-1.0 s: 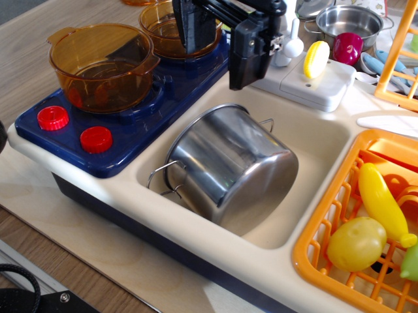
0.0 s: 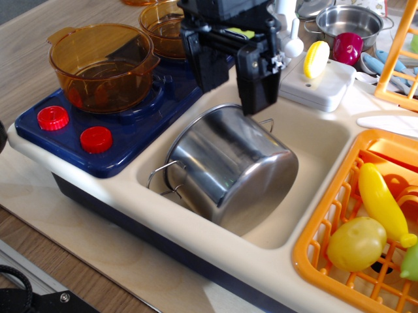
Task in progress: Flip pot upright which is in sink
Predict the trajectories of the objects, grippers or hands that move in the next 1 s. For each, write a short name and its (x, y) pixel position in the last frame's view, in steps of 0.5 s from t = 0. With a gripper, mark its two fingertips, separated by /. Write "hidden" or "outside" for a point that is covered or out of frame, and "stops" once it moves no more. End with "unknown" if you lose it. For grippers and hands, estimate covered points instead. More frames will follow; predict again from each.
tall stainless steel pot: (230, 170) (230, 170) (239, 172)
black robot gripper: (216, 87)/(261, 110) (206, 106)/(254, 123) (214, 121)/(260, 133)

